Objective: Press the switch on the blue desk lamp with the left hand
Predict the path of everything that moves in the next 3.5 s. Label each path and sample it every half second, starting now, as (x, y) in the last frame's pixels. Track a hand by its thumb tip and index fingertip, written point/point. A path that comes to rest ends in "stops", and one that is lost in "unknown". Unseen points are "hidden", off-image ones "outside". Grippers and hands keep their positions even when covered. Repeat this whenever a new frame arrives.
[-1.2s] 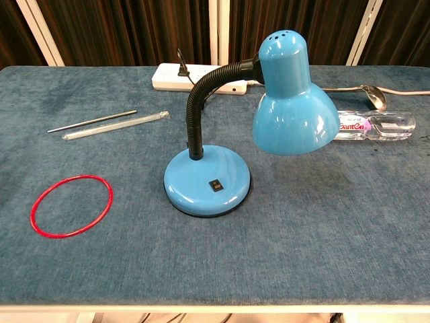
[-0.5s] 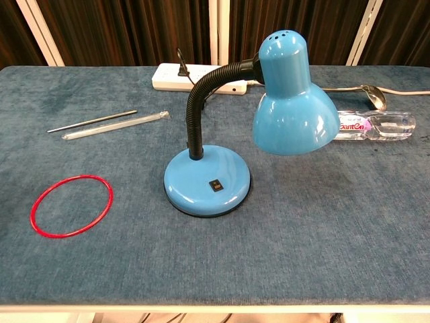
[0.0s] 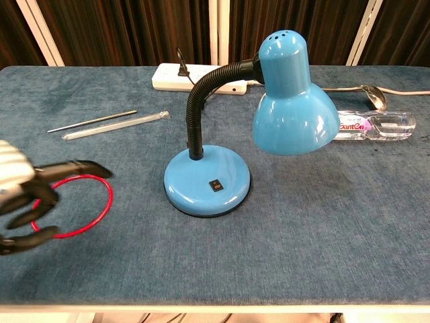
white five-fingered robot hand: (57, 229)/(112, 175) (136, 226)/(191, 182) (167, 215)/(218, 175) (170, 216)/(218, 181) (172, 220)/(221, 186) (170, 211)/(218, 174) (165, 193)/(213, 153) outside

